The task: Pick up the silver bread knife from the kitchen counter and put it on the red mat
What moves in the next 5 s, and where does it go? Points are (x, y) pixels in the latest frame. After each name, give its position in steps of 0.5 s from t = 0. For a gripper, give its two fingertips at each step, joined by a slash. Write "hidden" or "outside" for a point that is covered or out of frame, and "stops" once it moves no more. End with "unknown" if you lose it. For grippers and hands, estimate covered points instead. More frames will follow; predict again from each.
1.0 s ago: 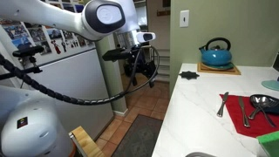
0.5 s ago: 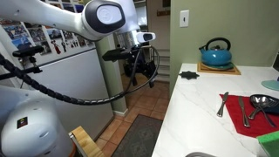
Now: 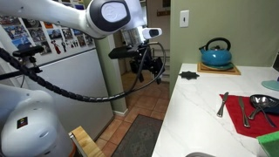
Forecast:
gripper: (160, 83)/(144, 82) (185, 82)/(166, 79) (202, 86)/(183, 83) (211, 94)/(192, 89) (219, 101)/(198, 95) (219, 101)/(199, 94) (225, 103)/(204, 97) (228, 106)/(207, 100) (225, 108)/(213, 104) (221, 106)/(219, 105) (229, 105)/(226, 104)

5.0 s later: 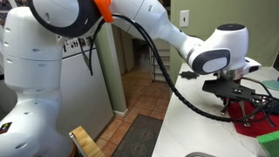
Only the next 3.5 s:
silver bread knife: (227, 102) (233, 100) (235, 103) (236, 107) stops
gripper: (229, 105)/(226, 104) (235, 105)/(232, 105) (237, 106)/(234, 106) (239, 109)/(235, 109) (247, 108)/(232, 106) (246, 101)/(227, 98) (248, 94)/(219, 88) (234, 88)/(209, 81)

